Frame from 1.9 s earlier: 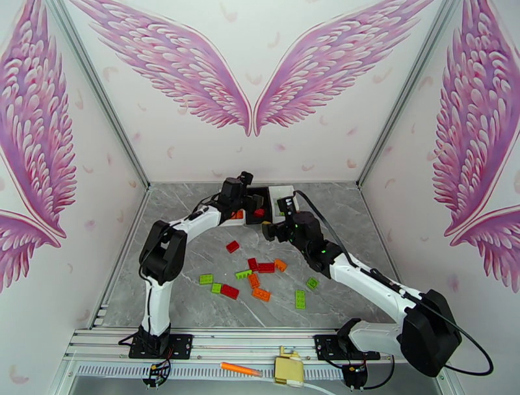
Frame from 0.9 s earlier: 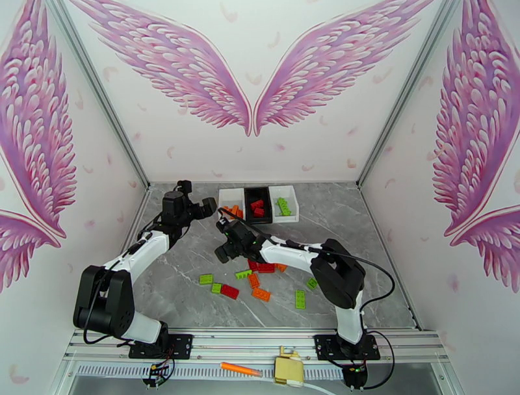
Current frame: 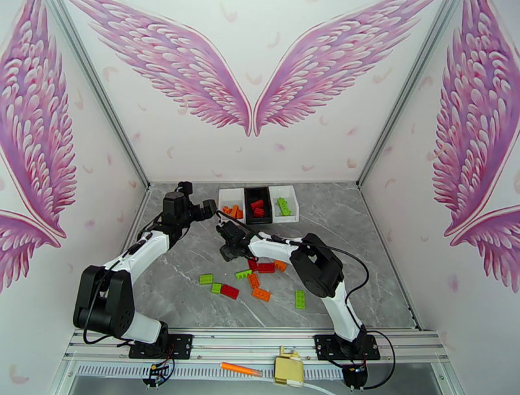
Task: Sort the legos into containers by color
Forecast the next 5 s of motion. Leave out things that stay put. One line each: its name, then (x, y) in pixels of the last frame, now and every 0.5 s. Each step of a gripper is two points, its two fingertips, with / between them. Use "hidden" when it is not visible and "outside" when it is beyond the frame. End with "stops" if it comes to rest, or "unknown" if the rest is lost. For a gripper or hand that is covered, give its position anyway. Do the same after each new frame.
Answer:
small red lego brick: hidden hidden (250, 213) (257, 202) stops
left gripper: (188, 185)/(212, 202) (195, 192)/(217, 211) (207, 201)/(227, 221) (225, 211)/(242, 234) (226, 213)/(243, 238) (228, 214)/(244, 241) (239, 225)/(251, 255) (248, 235)/(258, 268) (250, 238)/(260, 273) (250, 239)/(261, 274) (245, 241)/(257, 274)
right gripper: (225, 252)/(234, 241) (236, 234)/(245, 225) (246, 217)/(254, 209) (253, 205)/(263, 197) (257, 208)/(271, 196) (262, 210)/(279, 195) (281, 239)/(301, 223) (298, 268)/(317, 255) (302, 280)/(318, 273) (304, 281)/(317, 278) (293, 255)/(304, 251)

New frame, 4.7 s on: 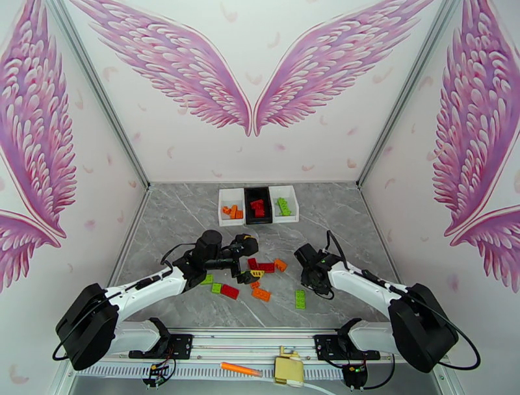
long green lego brick: hidden (244, 274) (244, 274) (244, 274) (244, 274) (244, 274) (244, 274) (244, 274) (246, 267) (252, 241) (264, 203)
left gripper: (250, 239)/(261, 274) (241, 242)/(254, 274) (238, 242)/(252, 273) (238, 243)/(251, 274) (238, 246)/(249, 277) (239, 251)/(245, 279) (243, 258)/(243, 280) (245, 264)/(242, 281) (245, 261)/(244, 273) (249, 237)/(251, 247) (260, 201)/(265, 209)
right gripper: (305, 282)/(317, 280) (285, 237)/(295, 232) (277, 209)/(286, 203) (275, 199)/(288, 191) (274, 206)/(290, 193) (272, 219)/(288, 203) (273, 220)/(288, 203) (273, 220)/(289, 203) (276, 218)/(293, 200) (278, 217)/(299, 199) (281, 218)/(304, 200)

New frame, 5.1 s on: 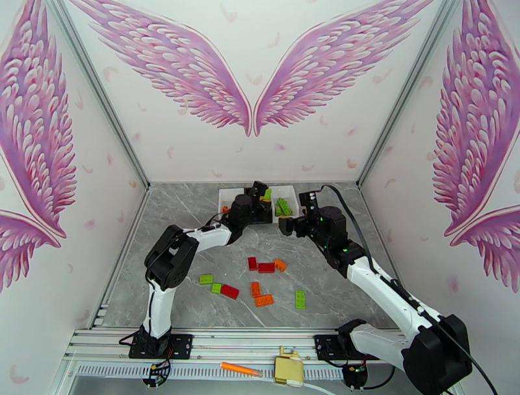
long green lego brick: (266, 196) (273, 195) (280, 194) (281, 198) (281, 205) (281, 205) (281, 205) (281, 205) (281, 205) (281, 205) hidden
left gripper: (262, 194)/(267, 202) (269, 191)/(274, 198) (276, 188)/(281, 194) (263, 190)/(275, 200) (246, 193)/(265, 208) (225, 200)/(245, 218) (223, 202)/(241, 222) (222, 204)/(240, 224) (221, 206)/(239, 225) (212, 215)/(232, 235) (207, 219)/(227, 239)
right gripper: (282, 219)/(305, 201) (282, 220)/(304, 201) (282, 221)/(304, 202) (280, 228)/(300, 207) (277, 236)/(294, 213) (270, 259)/(280, 235) (274, 266)/(282, 250) (276, 263)/(283, 251) (277, 261)/(285, 252) (270, 241)/(277, 233) (247, 216)/(255, 208)

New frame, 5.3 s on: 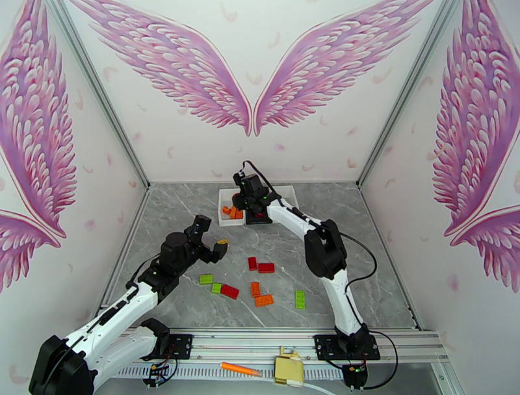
small orange lego brick: (236, 197) (232, 211) (232, 211) (232, 211) (232, 211) (232, 211) (232, 211) hidden hidden hidden hidden
green lego brick: (206, 279) (206, 279) (206, 279) (206, 279) hidden hidden hidden hidden hidden hidden (289, 209)
left gripper: (205, 222)/(224, 242) (204, 222)/(223, 243) (199, 234)/(217, 252) (202, 253)/(220, 264) (203, 265)/(217, 272) (205, 270)/(215, 274) (218, 245)/(228, 250) (248, 214)/(257, 219) (261, 200)/(269, 205) (274, 185)/(281, 191) (275, 178)/(286, 189)
right gripper: (234, 201)/(241, 193) (230, 201)/(241, 187) (239, 213)/(251, 194) (244, 228)/(257, 207) (244, 228)/(257, 207) (245, 228)/(258, 207) (254, 227)/(270, 207) (273, 230)/(293, 210) (277, 228)/(298, 210) (282, 227)/(304, 209) (284, 225)/(307, 208)

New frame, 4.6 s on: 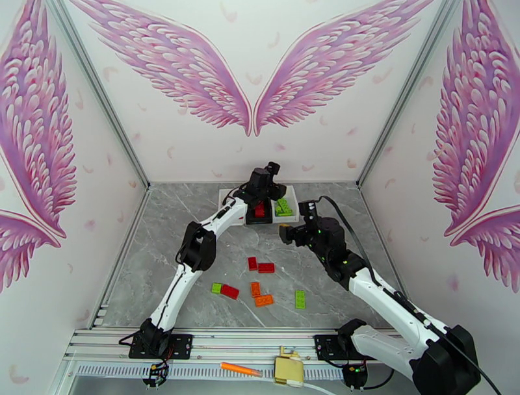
long red lego brick: (266, 267) (266, 267) (266, 267) (266, 267) (266, 267) hidden hidden hidden hidden (258, 202) (256, 202)
left gripper: (276, 182)/(284, 189) (275, 177)/(286, 189) (261, 180)/(275, 199) (222, 203)/(240, 223) (202, 210)/(225, 225) (202, 213)/(224, 228) (203, 213)/(225, 228) (206, 213)/(228, 229) (209, 214)/(231, 230) (212, 214)/(233, 230) (216, 214)/(236, 231)
right gripper: (283, 227)/(305, 209) (284, 225)/(307, 208) (287, 237)/(308, 218) (271, 255)/(278, 232) (267, 274)/(266, 252) (267, 276)/(264, 258) (264, 267)/(264, 252) (262, 244)/(263, 231) (259, 222)/(263, 211) (256, 207)/(264, 196) (255, 204)/(267, 190)

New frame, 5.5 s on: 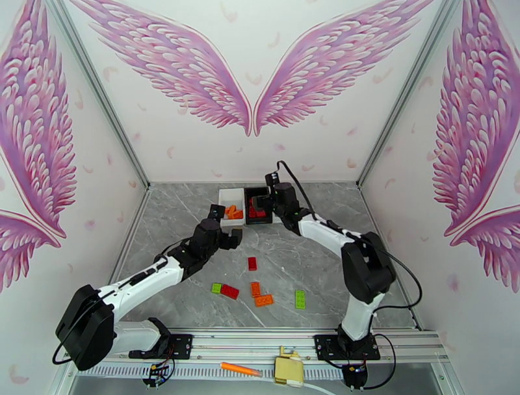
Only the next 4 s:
left gripper: (220, 215)/(238, 232) (232, 225)/(249, 239) (252, 245)/(267, 257) (250, 254)/(264, 260) (249, 250)/(262, 254) (249, 240)/(260, 243) (249, 229)/(259, 232) (256, 205)/(265, 210) (256, 194)/(268, 200)
right gripper: (254, 201)/(271, 185) (277, 223)/(294, 206) (289, 227)/(316, 213) (289, 227)/(316, 214) (288, 228)/(314, 214) (286, 228)/(311, 213) (285, 229)/(308, 213) (282, 230)/(303, 213) (278, 232)/(297, 214)

